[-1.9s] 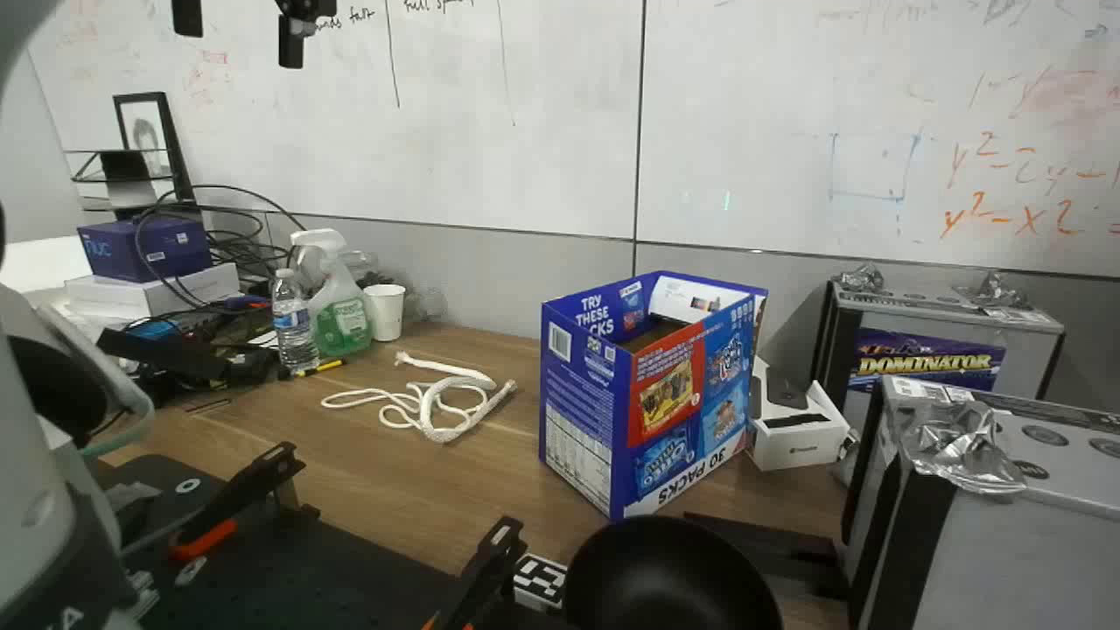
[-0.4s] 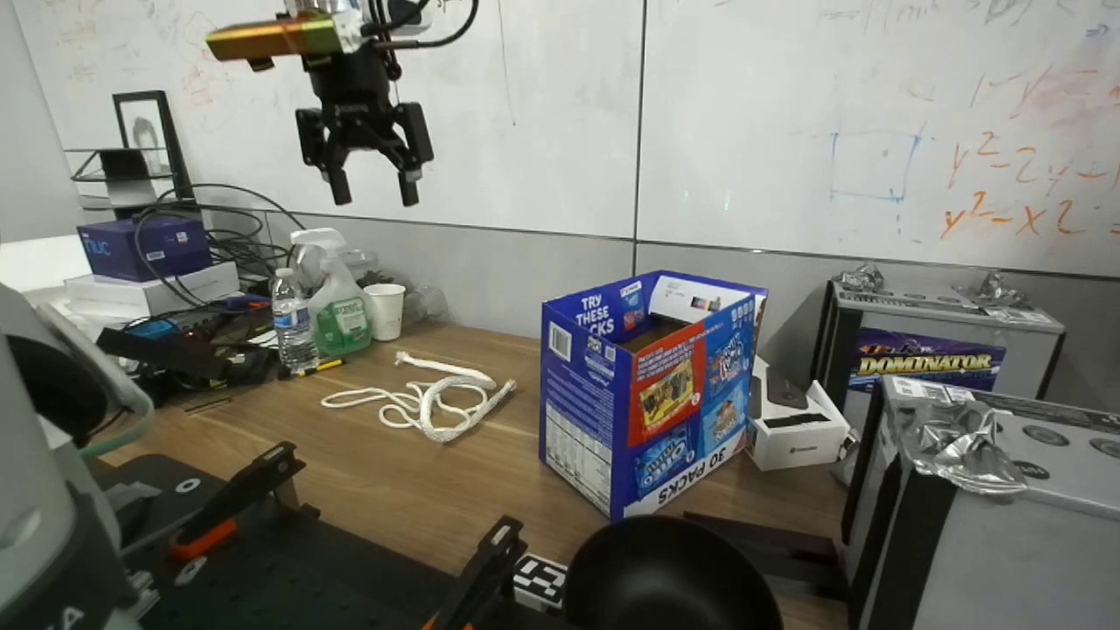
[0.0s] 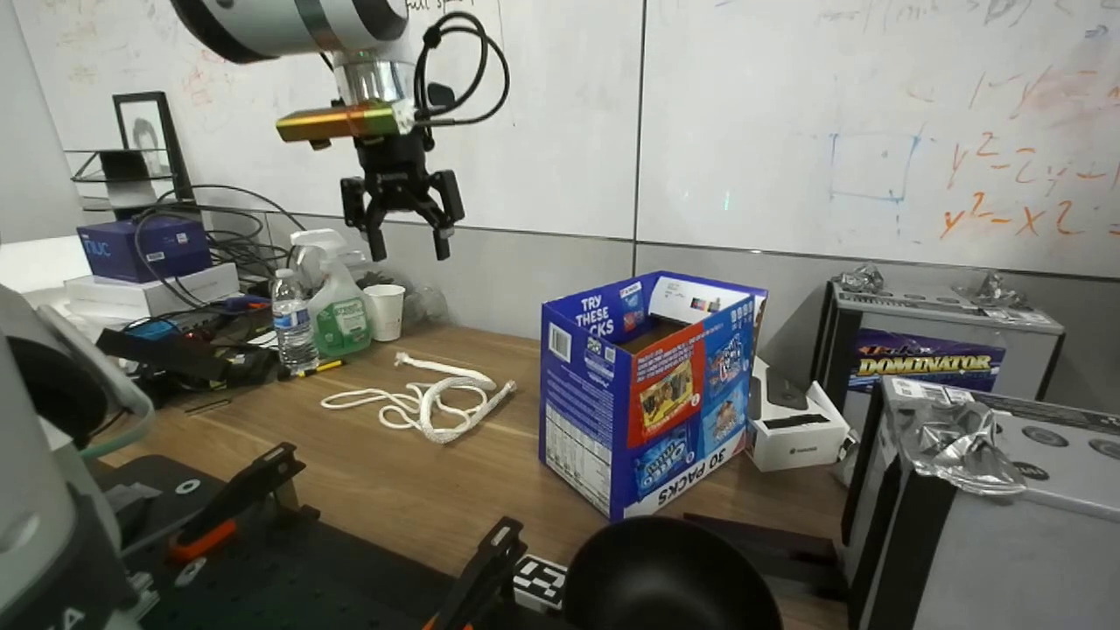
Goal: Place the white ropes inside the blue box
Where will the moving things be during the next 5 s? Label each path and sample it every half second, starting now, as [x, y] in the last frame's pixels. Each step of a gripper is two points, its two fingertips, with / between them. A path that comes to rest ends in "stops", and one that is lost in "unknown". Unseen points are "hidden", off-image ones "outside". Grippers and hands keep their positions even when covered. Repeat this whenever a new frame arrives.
gripper: [443, 254]/[384, 257] [464, 313]/[409, 312] [469, 357]/[416, 354] [468, 381]/[417, 378] [491, 398]/[442, 394] [487, 412]/[439, 403] [485, 414]/[436, 404] [489, 428]/[441, 418] stops

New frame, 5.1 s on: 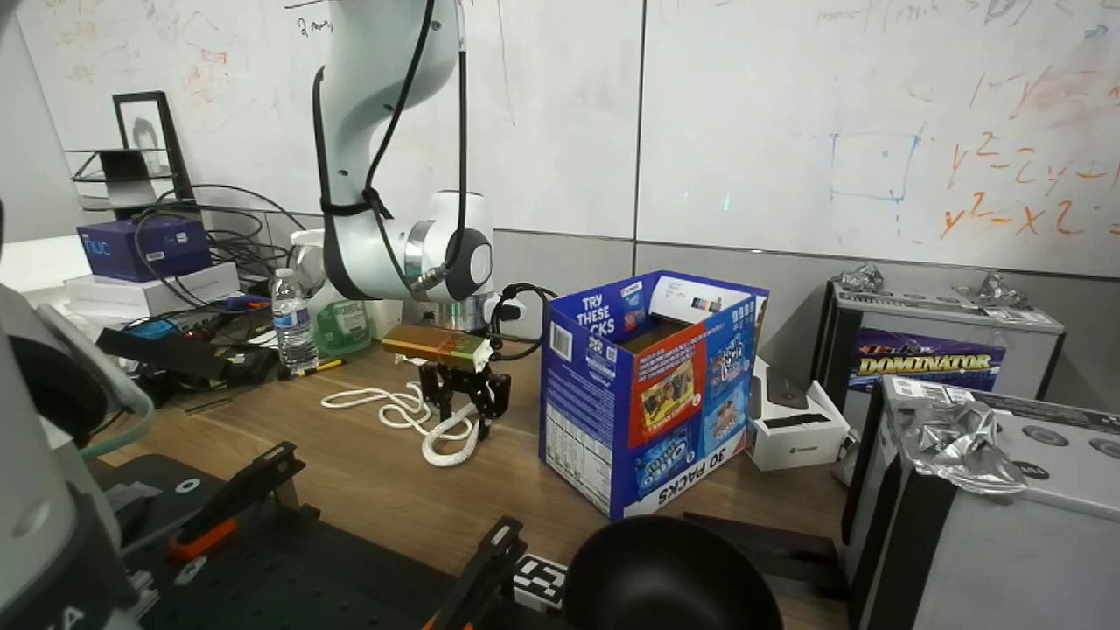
thick white rope: [453, 413] [448, 407] [439, 375] [446, 307] [507, 214] [568, 122] [608, 96] [630, 127] [651, 159] [653, 183] [636, 200]
thin white rope: [401, 409] [398, 408] [398, 399] [421, 383] [470, 355] [518, 328] [546, 328] [556, 353] [566, 378] [569, 393] [565, 402]
gripper: [483, 434]/[448, 427] [469, 431]/[461, 429] [454, 402]/[447, 400] [449, 311]/[442, 310] [475, 186]/[469, 186] outside outside [619, 41]/[613, 48] [654, 126]/[647, 131] [660, 166]/[653, 169] [639, 190]/[632, 191]

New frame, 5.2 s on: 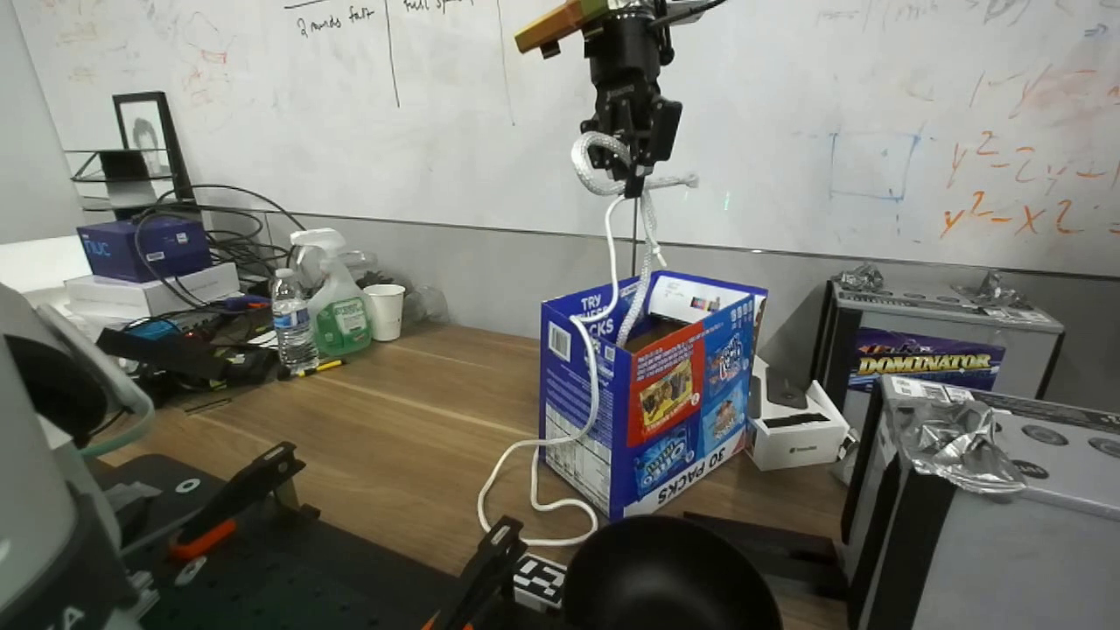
thick white rope: [628, 207] [642, 257] hidden hidden hidden hidden hidden hidden hidden hidden hidden
thin white rope: [563, 406] [555, 430] [546, 448] stops
gripper: [635, 198]/[628, 198] [643, 204]/[618, 206] [644, 193]/[588, 198] [555, 186]/[500, 190] [490, 252]/[436, 248] [493, 342]/[443, 328] [489, 398]/[443, 381] [470, 435]/[428, 415] [482, 460]/[445, 436] [492, 471]/[460, 443] [496, 479]/[466, 449]

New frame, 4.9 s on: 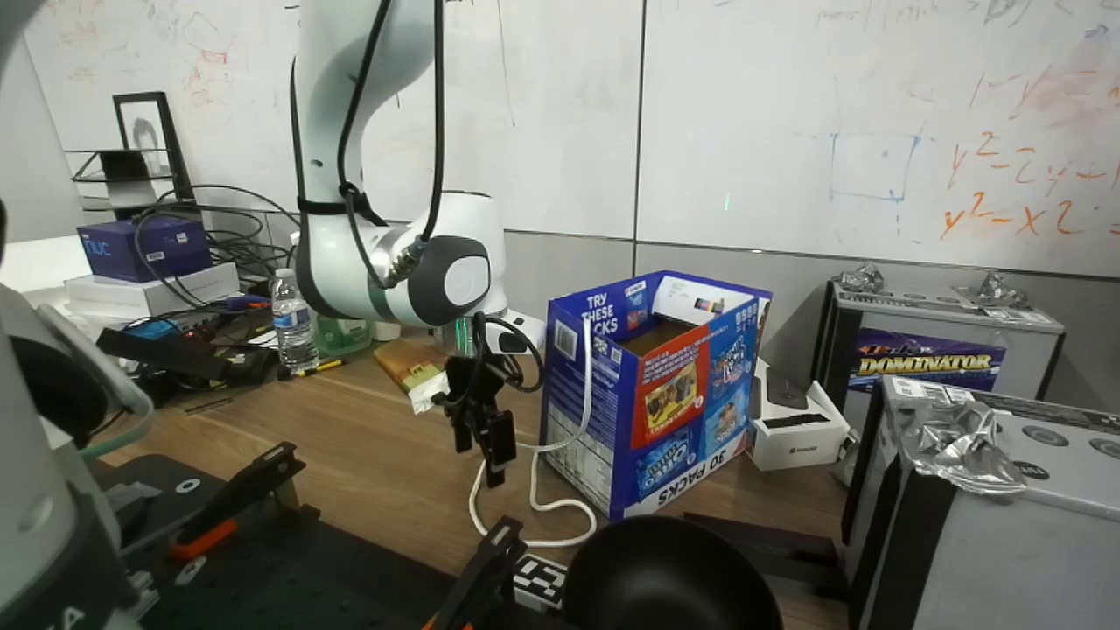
thin white rope: [546, 448] [546, 448] [546, 448] [542, 447] [539, 444] [534, 426] [523, 369] [533, 281] [558, 195] [557, 184] [593, 180]
gripper: [495, 478]/[464, 448] [498, 479]/[468, 449] [497, 479]/[468, 448] [489, 477]/[476, 462] [485, 467]/[484, 466] [492, 412]/[491, 411] [492, 293]/[490, 292] [503, 181]/[501, 180] [540, 4]/[538, 5] outside outside

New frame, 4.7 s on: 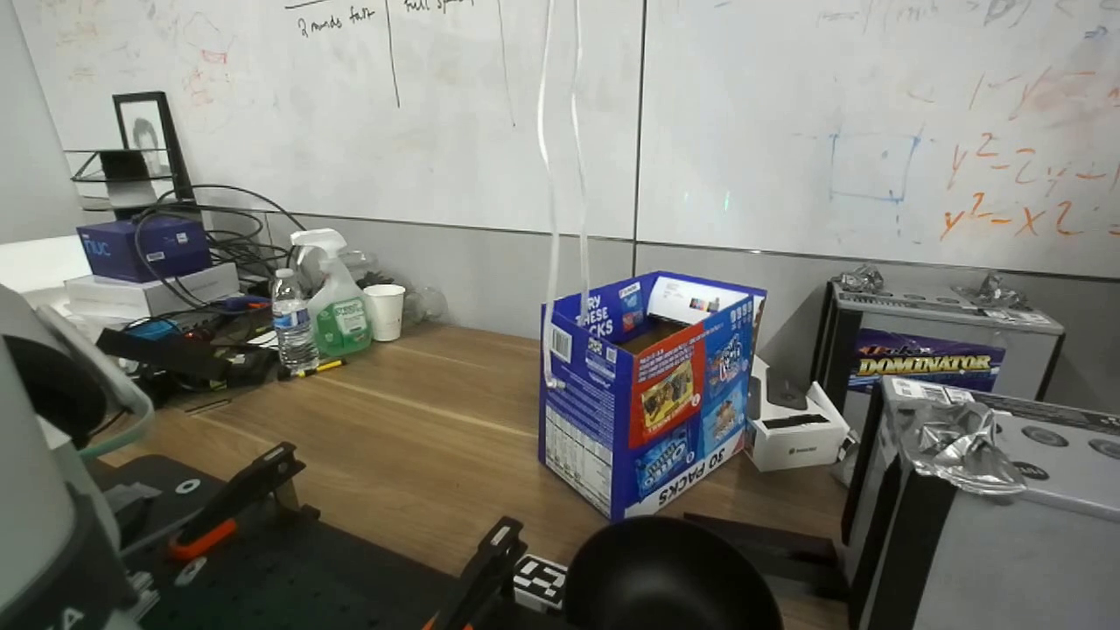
thin white rope: [569, 184] [605, 179] [644, 171] [670, 169] [669, 176] [660, 180] [648, 182] [636, 190] [637, 216] [635, 242] [634, 266]
gripper: outside outside outside outside outside outside outside [659, 23]/[658, 25] [654, 96]/[652, 97] [646, 149]/[644, 149] [646, 210]/[644, 210]

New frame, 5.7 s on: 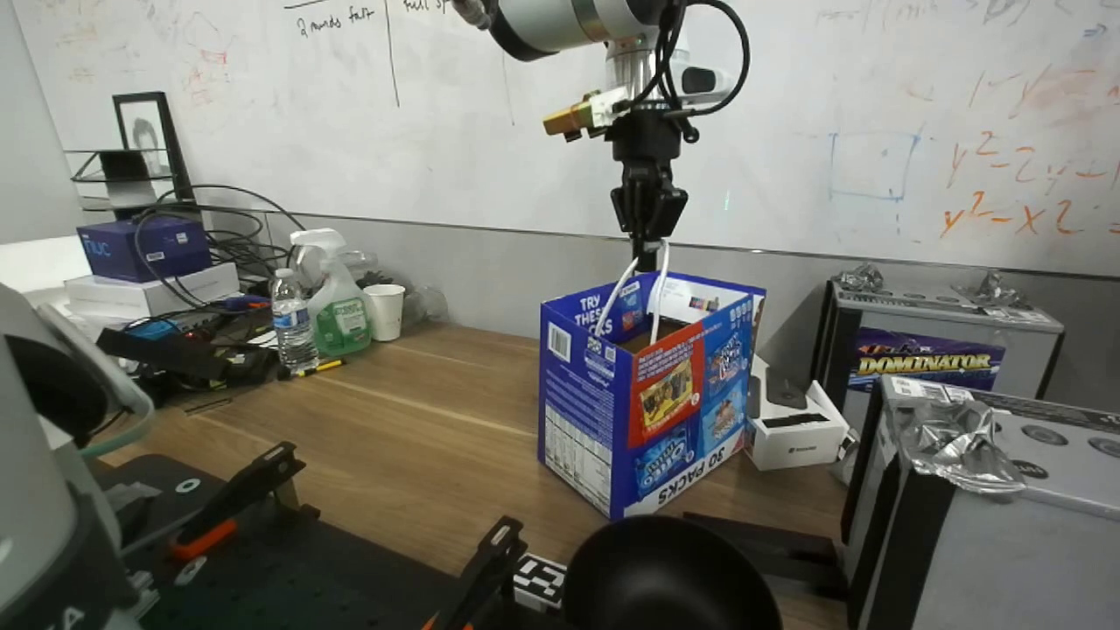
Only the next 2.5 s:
gripper: [648, 268]/[643, 267] [638, 237]/[607, 235] [589, 103]/[524, 125] [488, 16]/[407, 46] outside outside

